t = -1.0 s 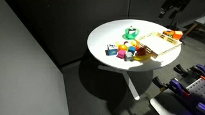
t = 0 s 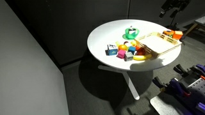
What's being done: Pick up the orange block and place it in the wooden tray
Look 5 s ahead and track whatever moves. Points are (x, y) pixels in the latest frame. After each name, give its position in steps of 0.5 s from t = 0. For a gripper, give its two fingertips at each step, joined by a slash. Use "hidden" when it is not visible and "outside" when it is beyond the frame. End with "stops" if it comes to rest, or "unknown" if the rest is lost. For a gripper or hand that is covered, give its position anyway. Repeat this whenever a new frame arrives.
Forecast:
gripper: (171, 18)/(161, 18) (174, 16)/(163, 17) (178, 16)/(166, 17) (182, 17)/(170, 18) (186, 18)/(174, 18) (188, 22)/(175, 23) (187, 25)/(175, 26) (187, 25)/(175, 26) (187, 27)/(175, 28) (186, 29)/(174, 30) (185, 32)/(173, 33)

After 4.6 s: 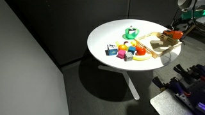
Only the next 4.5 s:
orange block: (177, 35) (177, 35) (177, 35) (176, 34) (174, 38) (171, 44) stops
gripper: (186, 30)/(174, 31) (185, 32)/(173, 33) (182, 34)/(175, 34) (180, 32)/(174, 33) (179, 33)/(173, 34) (184, 32)/(172, 33) (188, 29)/(175, 31) (190, 27)/(178, 29) (193, 22)/(181, 24) unknown

